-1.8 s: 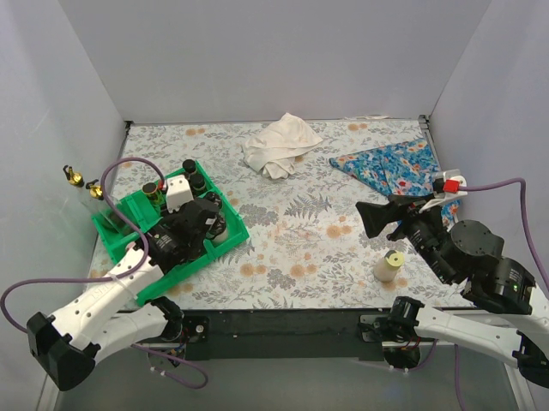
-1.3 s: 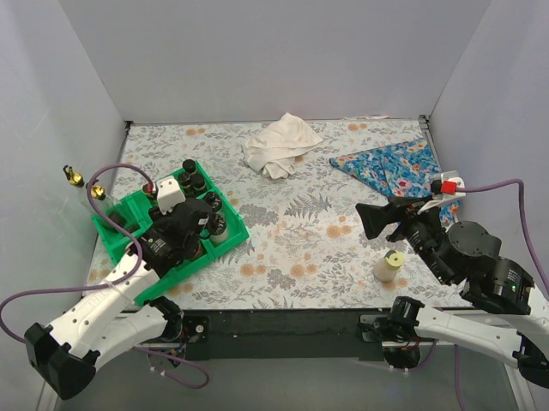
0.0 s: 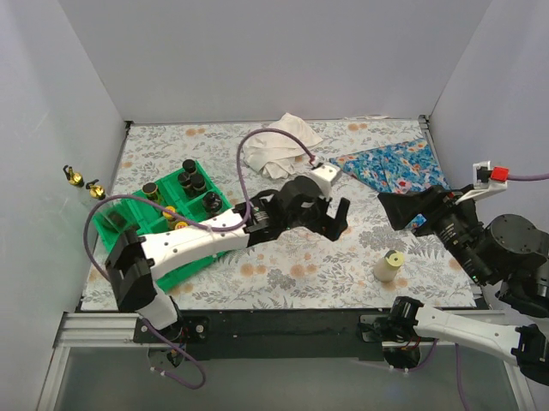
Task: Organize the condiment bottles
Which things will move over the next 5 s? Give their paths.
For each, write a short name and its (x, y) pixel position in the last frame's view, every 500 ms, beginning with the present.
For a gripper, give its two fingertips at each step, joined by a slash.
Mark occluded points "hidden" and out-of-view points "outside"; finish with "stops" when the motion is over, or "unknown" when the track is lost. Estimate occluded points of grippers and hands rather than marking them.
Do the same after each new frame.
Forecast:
robot's left gripper: (319, 209)/(347, 226) (375, 240)/(397, 266) (386, 243)/(405, 267) (391, 254)/(400, 267) (358, 236)/(373, 246) (301, 158)/(319, 157) (187, 156)/(204, 146) (123, 196)/(140, 183) (123, 232)/(138, 217) (118, 246)/(128, 229) (117, 257)/(125, 240)
robot's right gripper: (381, 192)/(406, 191) (383, 187)/(406, 184) (406, 176)/(424, 175) (402, 178)/(420, 177) (402, 181)/(421, 180) (397, 181)/(416, 180) (384, 183)/(403, 181) (374, 189)/(394, 187) (382, 192)/(402, 190) (393, 192)/(413, 190) (392, 190)/(413, 189)

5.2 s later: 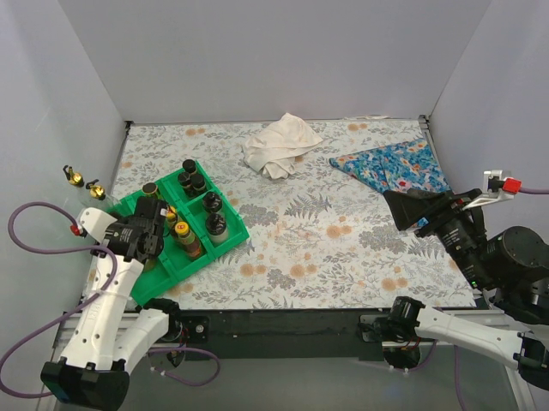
cream bottle with pale yellow cap: hidden (142, 248) (134, 249) (130, 252) (134, 253) (131, 250) (130, 260) (135, 265) (135, 268) (134, 271) (140, 271)
robot's left gripper: (117, 254)/(125, 237) (122, 252)/(129, 235) (113, 256)/(118, 238) (110, 257)/(115, 239) (117, 260)/(120, 242) (109, 254)/(113, 236) (106, 262)/(111, 243) (119, 275)/(123, 257) (120, 275)/(121, 258) (117, 280)/(118, 263) (121, 284)/(122, 268)
robot's right gripper: (387, 189)/(409, 188) (392, 190)/(414, 188) (405, 190)/(426, 188) (408, 190)/(429, 189) (402, 192)/(424, 191) (404, 191)/(427, 190) (387, 190)/(412, 188) (376, 191)/(401, 187) (387, 188)/(412, 184) (397, 182)/(423, 180) (404, 175)/(431, 174)

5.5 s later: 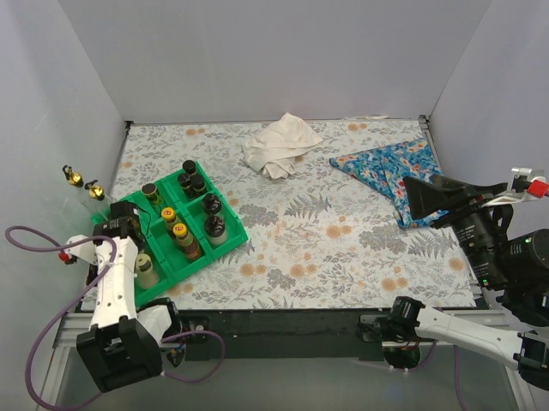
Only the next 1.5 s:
robot's left gripper: (116, 289)/(119, 262) (91, 236)/(97, 199) (185, 152)/(209, 137) (265, 189)/(285, 201)
robot's right gripper: (407, 175)/(433, 173) (391, 184)/(417, 181) (343, 211)/(373, 201) (343, 222)/(368, 213)

